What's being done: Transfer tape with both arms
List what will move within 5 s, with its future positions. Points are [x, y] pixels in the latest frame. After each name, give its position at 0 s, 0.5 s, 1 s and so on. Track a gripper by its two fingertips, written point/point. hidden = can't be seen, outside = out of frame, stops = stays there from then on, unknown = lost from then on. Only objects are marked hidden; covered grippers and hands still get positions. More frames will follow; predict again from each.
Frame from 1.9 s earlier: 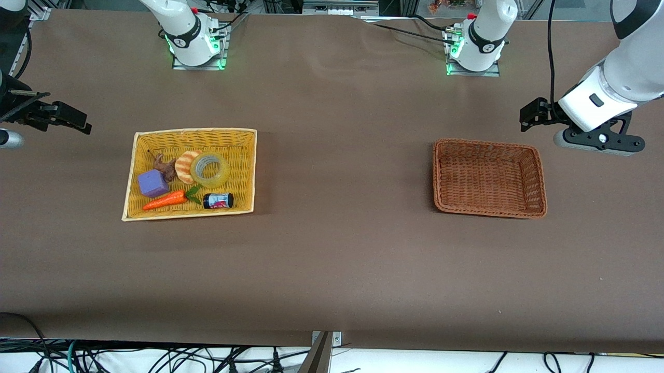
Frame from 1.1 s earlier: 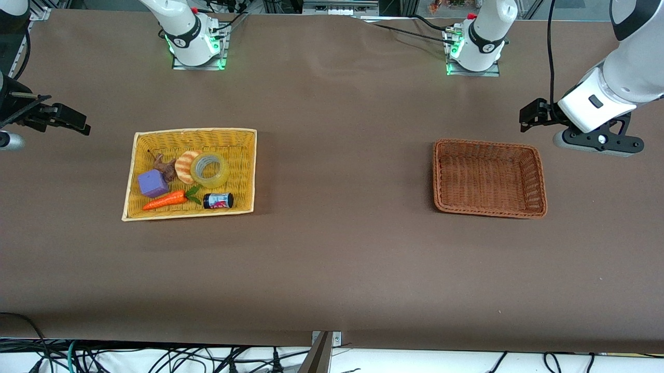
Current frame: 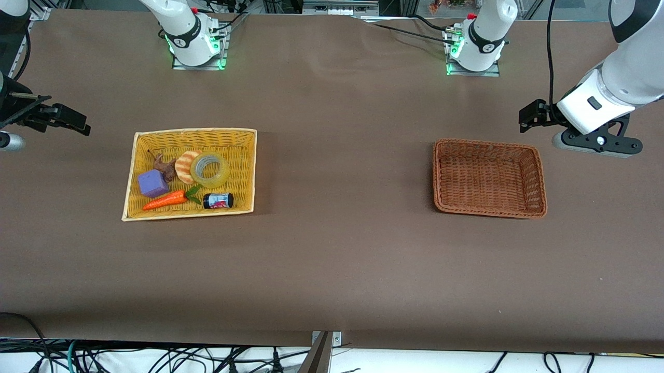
yellow tape roll: [211, 170] [211, 170] [211, 170] [211, 170] [211, 170] [211, 170] [211, 170] [211, 168] [241, 164] [281, 161] [321, 158]
robot's right gripper: [47, 128]/[87, 132] [58, 136]/[96, 139] [97, 152]/[133, 153] [164, 169]/[196, 172] [192, 171]/[220, 175] [200, 167]/[226, 172] [205, 164]/[231, 168] [217, 165]/[229, 166] [221, 167]/[227, 167] [267, 157]/[274, 157] [334, 158]/[340, 160]

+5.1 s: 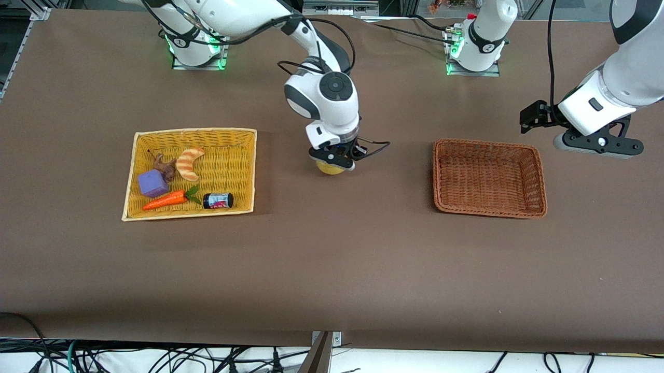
yellow tape roll: [332, 159] [335, 157] [336, 157] [336, 157] [336, 157] [336, 157] [336, 158] [336, 158] [336, 158] [351, 166] [374, 173]
robot's left gripper: [524, 129]/[564, 135] [524, 129]/[564, 135] [535, 132]/[575, 136] [543, 135]/[583, 138] [490, 151]/[525, 154] [388, 155]/[419, 153] [352, 157]/[380, 154] [339, 155]/[364, 152] [336, 158]/[356, 155] [349, 161]/[355, 160] [400, 173]/[408, 173]
robot's right gripper: [343, 159]/[349, 161] [346, 160]/[352, 162] [344, 161]/[358, 166] [301, 161]/[333, 166] [161, 177]/[201, 175] [80, 170]/[121, 172] [51, 163]/[93, 168] [32, 121]/[72, 128] [39, 121]/[79, 125] [41, 124]/[81, 127] [43, 131]/[83, 134]

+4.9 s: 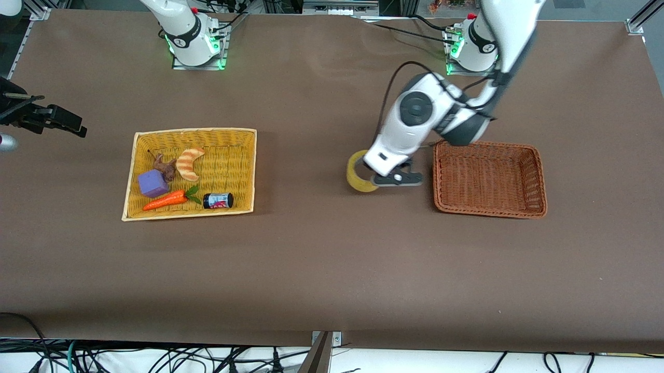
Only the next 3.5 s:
yellow tape roll: [364, 172] [400, 174] [435, 177] [470, 179] stops
robot's left gripper: [379, 170]/[386, 169] [447, 178]/[454, 180] [487, 178]/[494, 180] [482, 182]/[489, 185] [480, 180]/[499, 187] [500, 170]/[532, 180] [536, 146]/[576, 157] [542, 138]/[584, 150]

